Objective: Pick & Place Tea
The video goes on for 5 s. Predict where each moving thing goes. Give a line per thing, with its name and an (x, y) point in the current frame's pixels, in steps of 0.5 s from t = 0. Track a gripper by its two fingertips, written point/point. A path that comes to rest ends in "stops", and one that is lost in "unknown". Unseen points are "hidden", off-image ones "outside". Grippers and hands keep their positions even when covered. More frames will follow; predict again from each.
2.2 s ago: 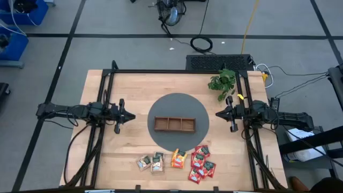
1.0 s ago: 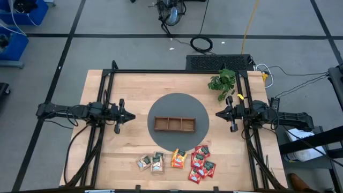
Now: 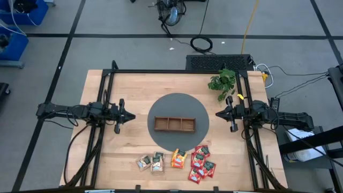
robot's left gripper: (137, 117)/(136, 118) (137, 117)/(136, 118) (137, 117)/(136, 118) (137, 117)/(136, 118) (137, 117)/(136, 118) (137, 117)/(136, 118) (136, 114)/(136, 115) (137, 110)/(137, 112) (143, 115)/(143, 117) (178, 133)/(178, 135) (191, 163)/(191, 164)
robot's right gripper: (215, 115)/(215, 115) (215, 115)/(215, 115) (215, 115)/(215, 115) (215, 115)/(215, 115) (215, 115)/(215, 115) (215, 115)/(215, 115) (215, 114)/(215, 114) (214, 115)/(214, 115) (216, 122)/(216, 122) (218, 138)/(218, 138) (208, 151)/(208, 151)

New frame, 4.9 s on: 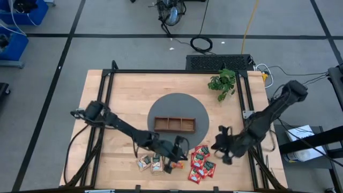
red tea packet: (198, 160) (198, 160) (198, 160) (198, 160) (199, 159) (199, 159) (199, 158) (199, 156) (198, 153) (197, 148) (195, 137)
robot's left gripper: (189, 160)/(189, 160) (195, 168)/(195, 168) (194, 166)/(194, 167) (195, 164)/(195, 164) (196, 163)/(195, 164) (196, 162)/(196, 162) (196, 160)/(196, 161) (197, 158)/(197, 158) (196, 159)/(196, 160) (191, 161)/(188, 167) (176, 148)/(175, 153)
robot's right gripper: (210, 149)/(210, 149) (208, 158)/(208, 154) (207, 159)/(208, 155) (206, 158)/(207, 154) (203, 161)/(204, 157) (201, 157)/(202, 153) (201, 156)/(202, 152) (200, 155)/(201, 151) (200, 153)/(200, 153) (199, 153)/(199, 153) (196, 131)/(196, 131)

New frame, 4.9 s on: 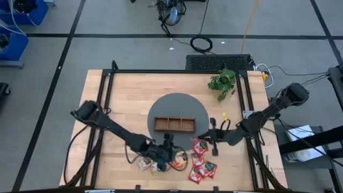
red tea packet: (196, 140) (190, 122) stops
robot's left gripper: (178, 148)/(176, 154) (171, 146)/(171, 149) (170, 147)/(170, 148) (170, 146)/(170, 148) (171, 145)/(170, 147) (171, 145)/(170, 147) (170, 145)/(170, 147) (170, 154)/(169, 155) (178, 167)/(178, 168) (178, 162)/(178, 163) (178, 161)/(178, 161)
robot's right gripper: (197, 136)/(197, 136) (189, 122)/(189, 122) (188, 121)/(188, 121) (191, 121)/(191, 121) (190, 121)/(190, 121) (189, 120)/(189, 120) (189, 115)/(190, 112) (187, 131)/(187, 126) (190, 155)/(190, 153) (193, 156)/(193, 155) (188, 159)/(189, 156)

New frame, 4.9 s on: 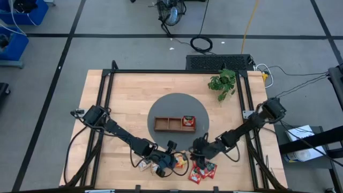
robot's right gripper: (189, 159)/(190, 156) (187, 161)/(187, 157) (186, 156)/(187, 153) (188, 157)/(188, 155) (189, 157)/(189, 154) (189, 155)/(189, 154) (188, 154)/(188, 154) (188, 156)/(188, 154) (187, 157)/(188, 154) (191, 152)/(193, 149) (191, 153)/(193, 150)

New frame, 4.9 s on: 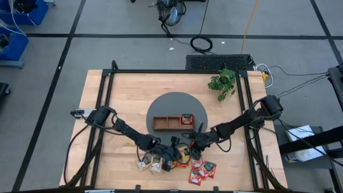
yellow tea packet: (184, 153) (184, 153) (184, 152) (185, 152) (186, 150) (182, 134) (176, 126) (173, 123) hidden hidden (173, 121)
robot's left gripper: (180, 157)/(180, 157) (181, 156)/(181, 156) (184, 157)/(184, 157) (184, 156)/(184, 157) (176, 159)/(174, 163) (167, 156)/(166, 160) (163, 160)/(161, 164) stops
robot's right gripper: (191, 153)/(193, 150) (192, 154)/(193, 151) (192, 154)/(193, 151) (191, 151)/(191, 151) (190, 150)/(190, 149) (187, 131)/(187, 131) (180, 116)/(180, 116) (178, 116)/(178, 116) (178, 114)/(178, 114) (175, 115)/(174, 113) (175, 113)/(174, 108)

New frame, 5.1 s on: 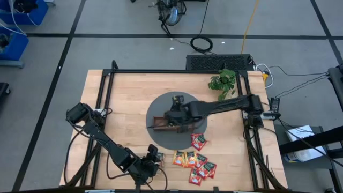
robot's left gripper: (162, 161)/(160, 165) (165, 153)/(164, 158) (141, 159)/(142, 164) (137, 168)/(138, 173) (138, 168)/(138, 173) (138, 168)/(139, 173) (145, 170)/(145, 174) (154, 167)/(154, 171) (155, 165)/(154, 169) stops
robot's right gripper: (175, 116)/(175, 111) (178, 155)/(178, 155) (175, 153)/(175, 153) (155, 155)/(155, 155) (154, 160)/(152, 156) (154, 158)/(153, 154) (159, 158)/(157, 153) (162, 162)/(160, 158) (161, 162)/(160, 157) (163, 158)/(163, 153) (163, 153)/(163, 153)

